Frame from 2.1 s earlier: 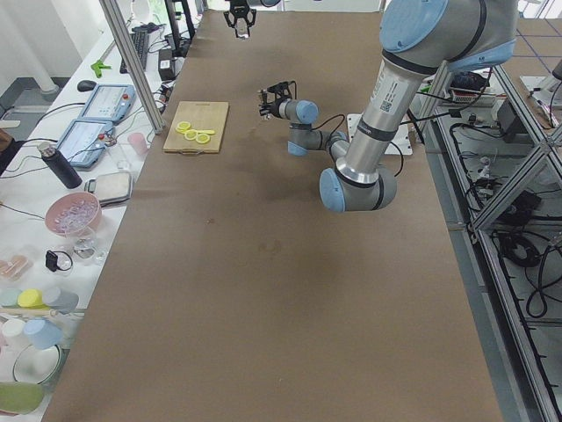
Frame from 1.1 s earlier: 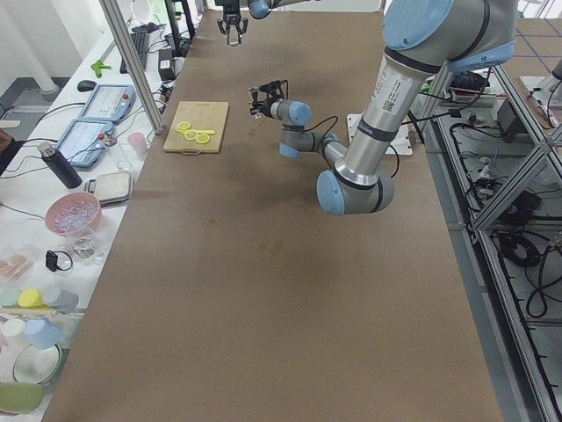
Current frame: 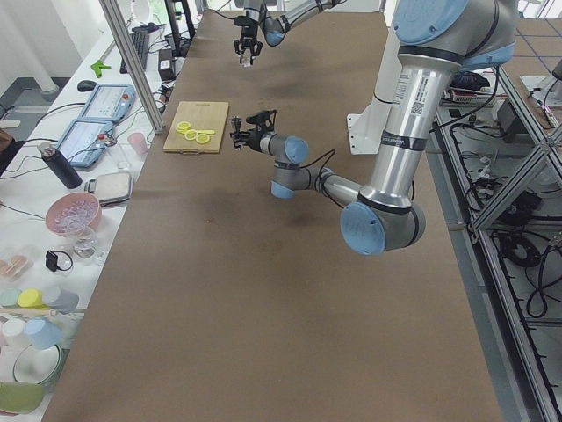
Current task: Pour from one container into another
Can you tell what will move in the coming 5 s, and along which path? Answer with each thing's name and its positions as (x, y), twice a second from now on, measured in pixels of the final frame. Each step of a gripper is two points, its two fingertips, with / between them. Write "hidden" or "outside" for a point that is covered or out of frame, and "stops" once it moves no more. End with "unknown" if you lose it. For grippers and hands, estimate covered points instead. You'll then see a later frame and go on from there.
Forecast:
steel jigger: (236, 133) (229, 144) (225, 155) (220, 167) (225, 178) (230, 188) (235, 197) (239, 205) (243, 210) (247, 215) (251, 219)
small clear glass: (247, 58) (252, 62) (257, 61) (263, 59) (267, 61) (271, 64) stops
robot's left gripper: (232, 134)/(236, 132) (224, 148)/(228, 146) (220, 156)/(223, 153) (216, 172)/(218, 168) (224, 188)/(226, 184) (226, 197)/(227, 192) (229, 204)/(229, 199) (233, 211)/(232, 207) (238, 216)/(237, 212) (242, 220)/(241, 216) (246, 225)/(245, 221)
robot's right gripper: (252, 67)/(243, 66) (257, 72)/(248, 71) (262, 72)/(254, 71) (268, 68)/(260, 67) (273, 70)/(265, 69) (277, 74)/(268, 74) (277, 74)/(269, 73) (277, 74)/(268, 73) (278, 73)/(266, 72) (280, 72)/(264, 70) (277, 70)/(261, 68)

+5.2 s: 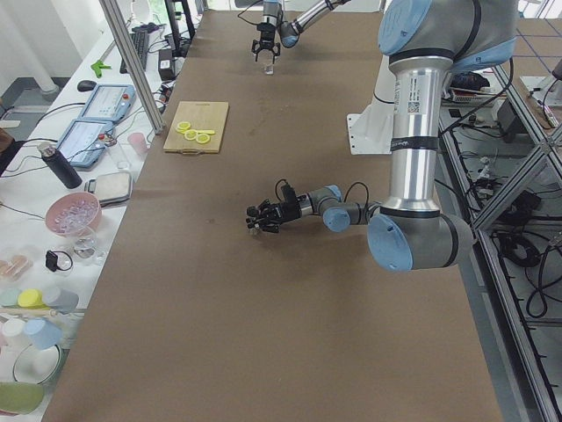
robot's left gripper: (248, 226)/(246, 222) (248, 226)/(247, 221) (249, 228)/(247, 219) (251, 229)/(247, 216) (260, 229)/(255, 209) (266, 224)/(262, 204) (270, 219)/(266, 198) (273, 200)/(270, 179) (271, 181)/(271, 163) (246, 160)/(250, 146) (211, 163)/(223, 154)
robot's right gripper: (274, 67)/(259, 65) (269, 57)/(253, 55) (265, 53)/(249, 50) (250, 51)/(236, 49) (238, 50)/(228, 44) (236, 36)/(229, 28) (248, 25)/(248, 18) (265, 19)/(265, 13) (284, 16)/(283, 9) stops

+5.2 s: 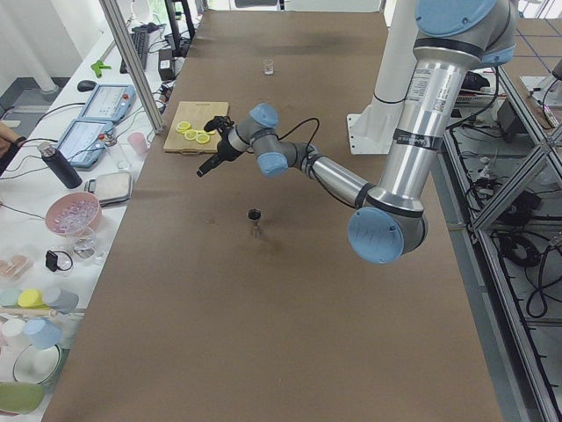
robot's left gripper: (200, 175)/(214, 166) (186, 224)/(200, 207) (195, 248)/(203, 223) (232, 277)/(234, 248) (243, 295)/(245, 263) (246, 298)/(248, 267) stops

